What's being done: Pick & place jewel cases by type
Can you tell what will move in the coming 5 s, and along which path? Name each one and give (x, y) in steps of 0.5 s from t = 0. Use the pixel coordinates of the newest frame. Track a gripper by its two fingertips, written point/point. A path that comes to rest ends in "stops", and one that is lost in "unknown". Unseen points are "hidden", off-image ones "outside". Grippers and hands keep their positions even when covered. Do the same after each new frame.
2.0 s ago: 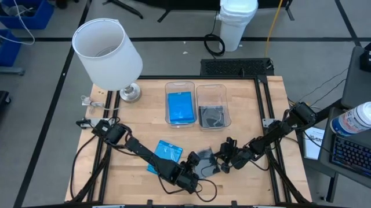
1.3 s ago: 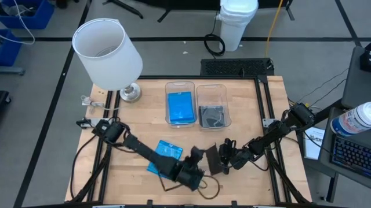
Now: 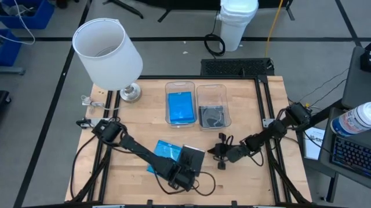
black jewel case: (190, 161) (188, 162) (190, 175) (191, 180) (194, 182) (201, 185) (207, 188) (208, 189) (208, 189) (208, 189) (209, 194)
robot's left gripper: (191, 163)/(186, 173) (189, 161)/(184, 171) (195, 163)/(191, 173) (186, 173)/(179, 183) (190, 171)/(184, 180) (200, 174)/(194, 183) (202, 174)/(196, 183) (204, 177)/(197, 186) (207, 175)/(200, 185) (201, 165)/(196, 175) (199, 164)/(194, 174)
robot's right gripper: (207, 152)/(207, 152) (200, 151)/(200, 151) (208, 165)/(208, 165) (209, 161)/(209, 161) (212, 164)/(212, 164) (225, 174)/(225, 174) (230, 184)/(230, 184) (231, 192)/(231, 192) (223, 181)/(223, 181) (207, 176)/(207, 176) (208, 185)/(208, 185)

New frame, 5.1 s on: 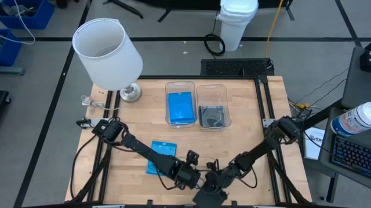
black jewel case: (210, 195) (213, 193) (214, 192) (214, 193) (214, 193) (214, 193) (213, 193) (212, 195) (210, 198) (211, 163) (214, 118)
robot's left gripper: (198, 164)/(194, 174) (198, 164)/(193, 174) (197, 164)/(192, 174) (190, 166)/(185, 177) (186, 170)/(181, 180) (188, 166)/(184, 176) (190, 164)/(185, 175) (190, 165)/(186, 175) (188, 160)/(183, 170) (178, 166)/(174, 177) (164, 178)/(159, 186)
robot's right gripper: (209, 186)/(209, 186) (211, 187)/(210, 187) outside outside outside outside (212, 206)/(210, 202) (208, 207)/(208, 206) outside (208, 199)/(208, 199) (213, 121)/(213, 121)

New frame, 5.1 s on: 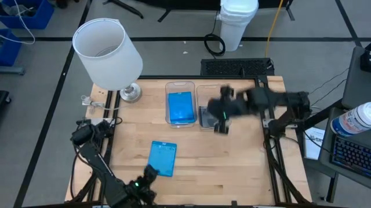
robot's left gripper: (161, 171)/(156, 179) (153, 155)/(150, 166) (152, 156)/(149, 167) (152, 154)/(149, 165) (152, 154)/(149, 165) (151, 154)/(149, 166) (151, 155)/(149, 166) (151, 155)/(149, 166) (151, 157)/(149, 167) (155, 168)/(154, 178) (150, 172)/(148, 180)
robot's right gripper: (213, 113)/(213, 112) (210, 92)/(210, 92) (207, 101)/(207, 101) (202, 102)/(202, 102) (201, 108)/(201, 108) (202, 112)/(202, 112) (203, 110)/(203, 108) (200, 106)/(200, 99) (194, 123)/(193, 117) (187, 168)/(187, 167) (180, 153)/(180, 153)

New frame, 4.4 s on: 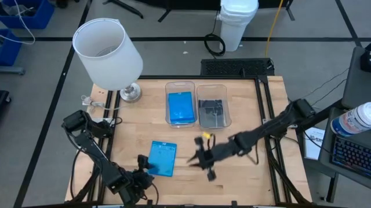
blue jewel case: (162, 158) (162, 158) (162, 158) (162, 155) (162, 155) (156, 159) (152, 163) (151, 167) (155, 167) (165, 143) (174, 120)
robot's left gripper: (156, 167)/(155, 178) (150, 173)/(148, 181) (151, 167)/(149, 178) (150, 158)/(148, 170) (152, 158)/(149, 170) (154, 159)/(152, 170) (154, 160)/(152, 167) (145, 168)/(144, 169) (154, 167)/(154, 167) (171, 135)/(171, 135) (174, 113)/(174, 113)
robot's right gripper: (188, 164)/(187, 161) (181, 158)/(181, 158) (176, 139)/(176, 139) (177, 142)/(177, 142) (178, 142)/(178, 142) (174, 155)/(174, 155) (174, 154)/(174, 154) (173, 156)/(173, 156) (184, 156)/(184, 156) (199, 145)/(199, 144) (202, 122)/(204, 118)

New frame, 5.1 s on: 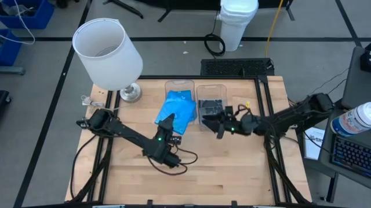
blue jewel case: (176, 115) (180, 116) (185, 117) (185, 116) (188, 112) (188, 105) (181, 98) (180, 99) (180, 103) stops
robot's left gripper: (174, 113)/(174, 113) (178, 116)/(178, 116) (184, 116)/(184, 116) (185, 118)/(184, 119) (175, 127)/(175, 131) (150, 144)/(151, 155) (146, 158)/(147, 163) (141, 165)/(141, 167) (140, 167)/(139, 169) (141, 165)/(141, 168) (140, 155)/(140, 157)
robot's right gripper: (202, 120)/(203, 116) (199, 114)/(199, 112) (200, 109)/(200, 107) (200, 108)/(200, 107) (202, 108)/(202, 107) (203, 102)/(204, 101) (186, 88)/(186, 87) (184, 90)/(185, 90) (184, 94)/(187, 92) (187, 91)/(191, 88) (188, 106)/(187, 106)

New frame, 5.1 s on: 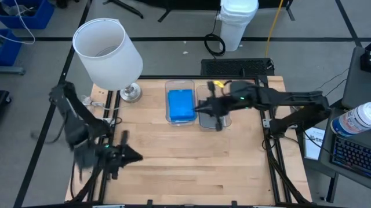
robot's left gripper: (144, 157)/(144, 158) (143, 139)/(143, 139) (139, 140)/(139, 140) (136, 133)/(136, 133) stops
robot's right gripper: (192, 109)/(192, 108) (220, 122)/(220, 122) (229, 120)/(229, 120) (234, 121)/(234, 121) stops

